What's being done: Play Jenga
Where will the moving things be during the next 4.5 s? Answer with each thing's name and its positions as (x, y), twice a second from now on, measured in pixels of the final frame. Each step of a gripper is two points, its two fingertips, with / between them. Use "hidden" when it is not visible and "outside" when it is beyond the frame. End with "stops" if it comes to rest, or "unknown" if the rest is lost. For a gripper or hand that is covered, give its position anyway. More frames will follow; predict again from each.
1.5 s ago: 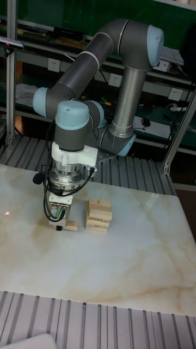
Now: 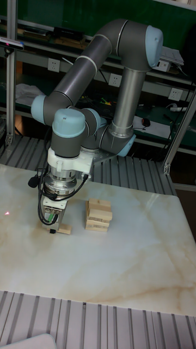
robot gripper: (52, 233)/(54, 226) (53, 231)/(54, 224) (53, 229)/(55, 222) (56, 224)/(57, 217) (62, 213)/(64, 206) (65, 204)/(69, 198) (68, 198)/(77, 196) (72, 196)/(81, 197) (72, 197)/(81, 199) (72, 199)/(81, 201)

